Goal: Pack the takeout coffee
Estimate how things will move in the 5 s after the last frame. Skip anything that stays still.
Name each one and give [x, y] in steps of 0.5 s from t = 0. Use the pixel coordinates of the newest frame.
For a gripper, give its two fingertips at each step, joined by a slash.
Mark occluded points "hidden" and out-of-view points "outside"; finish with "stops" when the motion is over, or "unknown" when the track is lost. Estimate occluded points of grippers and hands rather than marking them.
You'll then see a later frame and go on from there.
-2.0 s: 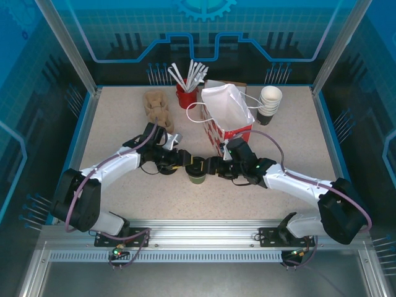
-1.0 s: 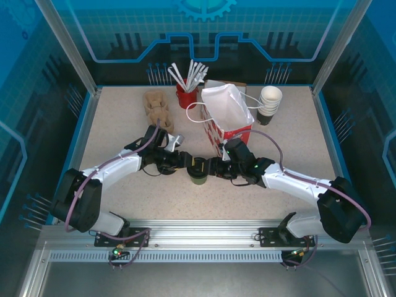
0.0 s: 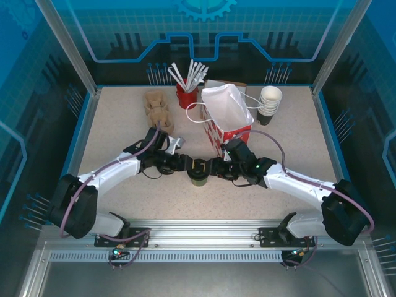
robot's left gripper: [186, 168]/[194, 167] [184, 169]/[193, 167] [182, 158]/[190, 157] [157, 137]/[169, 134] [137, 127]/[147, 121] [141, 124]/[148, 118] [145, 124]/[152, 118] [147, 122]/[153, 117] [149, 121]/[153, 117] [152, 118]/[153, 117] [154, 115]/[154, 115]
robot's right gripper: [205, 169]/[214, 171] [205, 169]/[214, 171] [204, 164]/[214, 166] [214, 157]/[223, 156] [239, 146]/[247, 144] [242, 147]/[250, 147] [243, 147]/[250, 147] [243, 148]/[251, 148] stops

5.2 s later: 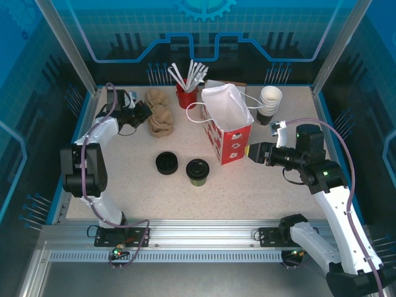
brown pulp cup carrier: [159, 109] [158, 110] [158, 110] [158, 108] [158, 104] [167, 100] [190, 96] [211, 94] [217, 94] [222, 95] [232, 106]
robot's left gripper: [152, 113]/[152, 113] [149, 115]/[149, 115] [149, 119]/[151, 117] [152, 118]/[152, 118] [153, 113]/[153, 113] [146, 93]/[146, 93] [165, 95]/[165, 95] [193, 109]/[193, 109] [197, 110]/[197, 110] [199, 110]/[200, 112] [188, 104]/[195, 113]
robot's right gripper: [246, 149]/[253, 149] [246, 149]/[253, 150] [246, 150]/[253, 150] [246, 150]/[253, 150] [247, 148]/[254, 148] [248, 144]/[254, 144] [242, 122]/[246, 121] [231, 121]/[234, 117] [229, 122]/[231, 119] [231, 120]/[231, 120] [245, 130]/[246, 130]

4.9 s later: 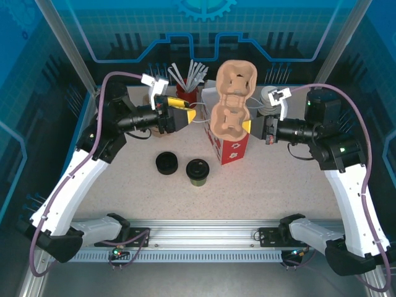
brown pulp cup carrier: [233, 100] [228, 129] [226, 139] [225, 142] [225, 142] [224, 141] [219, 131] [213, 118] [212, 113] [213, 112] [216, 114]
red and white paper bag: [227, 123] [227, 123] [227, 123] [227, 123] [227, 123] [227, 123] [227, 123] [227, 123] [227, 123] [228, 123] [237, 130]
robot's left gripper: [189, 105]/[196, 112] [207, 113]/[214, 128] [220, 132]/[223, 148] [223, 136]/[225, 149] [225, 134]/[227, 146] [226, 135]/[227, 145] [220, 127]/[222, 135] [209, 109]/[213, 115] [209, 105]/[213, 110] [208, 103]/[212, 108] [211, 106]/[215, 110]
robot's right gripper: [244, 124]/[244, 124] [242, 147]/[242, 147] [239, 155]/[239, 155] [239, 157]/[239, 157] [239, 157]/[239, 157] [239, 156]/[240, 156] [252, 146]/[259, 146] [250, 116]/[259, 116] [244, 106]/[253, 105] [246, 109]/[247, 109] [253, 115]/[253, 115]

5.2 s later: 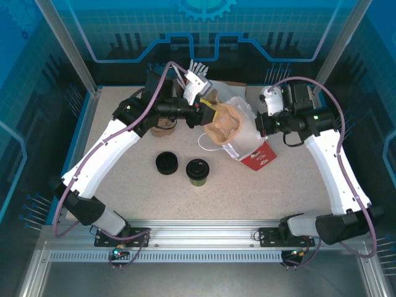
brown pulp cup carrier: [217, 116] [226, 126] [234, 136] [234, 142] [237, 147] [237, 149] [237, 152] [239, 152] [239, 153] stops
red and white paper bag: [242, 134] [240, 142] [239, 149] [239, 151] [239, 154] [239, 155] [240, 155] [241, 155] [241, 155] [240, 154] [239, 151]
robot's left gripper: [215, 109]/[218, 113] [230, 123]/[233, 127] [234, 131]/[236, 134] [233, 136]/[235, 140] [235, 141]/[238, 145] [238, 146]/[240, 150] [240, 152]/[242, 156] [241, 150]/[243, 156] [239, 147]/[244, 159] [237, 135]/[243, 149] [221, 124]/[232, 132]
robot's right gripper: [257, 124]/[257, 123] [257, 134]/[257, 134] [255, 138]/[255, 138] [255, 140]/[255, 140] [253, 141]/[253, 141] [253, 144]/[254, 144] [254, 146]/[254, 146] [256, 146]/[256, 146] stops

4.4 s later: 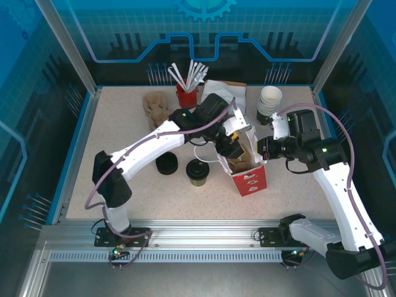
brown pulp cup carrier: [239, 153] [238, 155] [237, 155] [238, 158] [231, 160] [233, 160] [235, 159] [242, 156] [252, 156] [256, 156] [252, 158]
red and white paper bag: [241, 155] [239, 152] [238, 148] [237, 150] [234, 152] [237, 153] [238, 153] [246, 151] [251, 158] [252, 156] [249, 154]
robot's left gripper: [238, 140]/[243, 153] [225, 122]/[236, 133] [207, 129]/[220, 130] [209, 136]/[218, 136] [214, 137]/[215, 137] [219, 136]/[219, 136] [221, 135]/[221, 135] [225, 134]/[235, 133] [226, 139]/[234, 140] [240, 149]/[248, 152] [249, 151]/[256, 153]
robot's right gripper: [257, 146]/[258, 146] [258, 145]/[258, 145] [257, 142]/[257, 142] [255, 143]/[256, 143] [257, 141]/[265, 143] [260, 134]/[271, 136] [255, 132]/[259, 132] [263, 129]/[264, 129] [269, 134]/[270, 134] [271, 133]/[272, 133] [273, 134]/[274, 134]

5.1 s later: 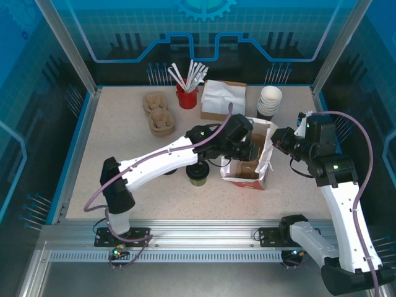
brown pulp cup carrier: [251, 158] [251, 162] [251, 166] [251, 168] [249, 170] [250, 174] [245, 167] [242, 165] [240, 166] [242, 164] [243, 163]
red and white paper bag: [249, 154] [248, 157] [248, 160] [246, 161] [245, 161] [245, 163] [240, 157] [240, 155] [242, 154] [244, 152] [245, 150]
robot's left gripper: [247, 152]/[255, 153] [244, 160]/[251, 162] [248, 163]/[255, 164] [244, 163]/[250, 164] [246, 168]/[252, 168] [249, 169]/[256, 170] [243, 165]/[250, 165] [237, 162]/[244, 163] [241, 168]/[247, 168] [241, 167]/[247, 168] [243, 164]/[249, 165]
robot's right gripper: [273, 134]/[274, 135] [271, 139]/[271, 139] [270, 138]/[270, 138] [264, 137]/[264, 138] [260, 138]/[260, 139] [260, 139]/[260, 139] [256, 135]/[256, 135] [259, 132]/[260, 133] [263, 137]/[263, 137] [265, 136]/[266, 136] [267, 133]/[267, 133]

